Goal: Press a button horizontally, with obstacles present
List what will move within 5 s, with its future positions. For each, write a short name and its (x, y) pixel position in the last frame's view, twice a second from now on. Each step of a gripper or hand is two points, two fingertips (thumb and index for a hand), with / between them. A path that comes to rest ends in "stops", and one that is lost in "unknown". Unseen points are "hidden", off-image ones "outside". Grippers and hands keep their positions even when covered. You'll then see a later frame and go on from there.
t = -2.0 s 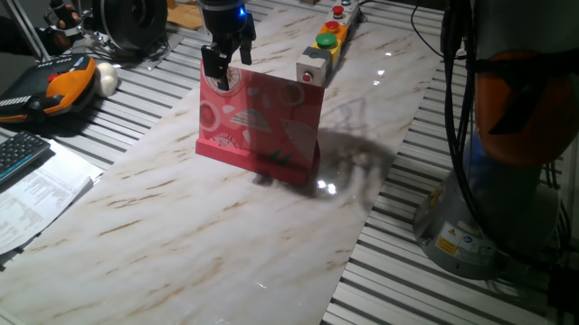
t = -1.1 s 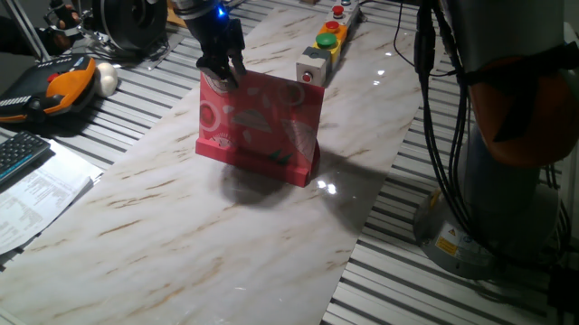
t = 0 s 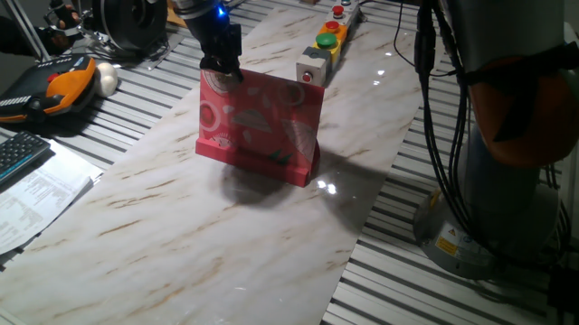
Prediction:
human hand on the left: (69, 42)/(75, 16) (63, 38)/(72, 14) (43, 25)/(52, 6) (40, 23)/(51, 7) outside outside outside outside (61, 11)/(74, 5) (57, 13)/(69, 5) (48, 19)/(58, 8)
gripper: (238, 78)/(238, 78) (237, 78)/(237, 78) (237, 78)/(237, 78) (237, 76)/(237, 76) (233, 47)/(233, 47) (244, 44)/(244, 44) (258, 53)/(258, 53) (274, 57)/(274, 57) (277, 50)/(277, 50) stops

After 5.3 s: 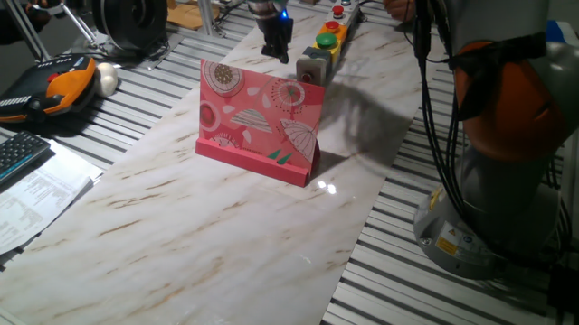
gripper: (284, 60)/(284, 60) (288, 66)/(288, 66) (288, 69)/(288, 69) (286, 71)/(286, 71) (286, 72)/(286, 72) (299, 81)/(299, 81) (303, 80)/(303, 80) stops

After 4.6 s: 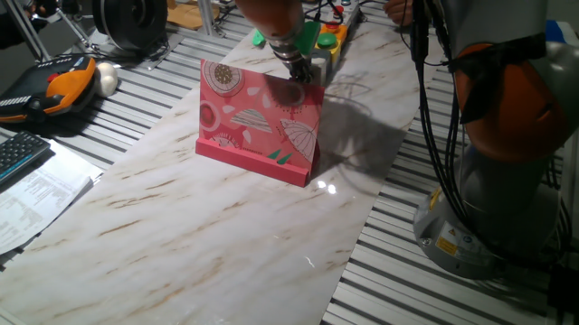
human hand on the left: (48, 27)/(57, 12) (49, 27)/(58, 12) (48, 26)/(57, 11) (43, 23)/(52, 8) (39, 18)/(48, 4) stops
gripper: (306, 79)/(306, 79) (308, 79)/(308, 79) (306, 77)/(306, 77) (301, 80)/(301, 80) (298, 78)/(298, 78) (304, 68)/(304, 68) (310, 64)/(310, 64) (311, 63)/(311, 63) (311, 63)/(311, 63) (311, 63)/(311, 63) (322, 49)/(322, 49)

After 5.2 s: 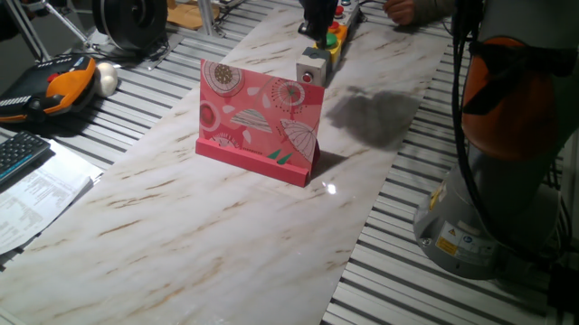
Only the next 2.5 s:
gripper: (321, 45)/(321, 45) (319, 42)/(319, 42) (319, 43)/(319, 43) (314, 38)/(314, 38) (303, 40)/(303, 40) (297, 49)/(297, 49)

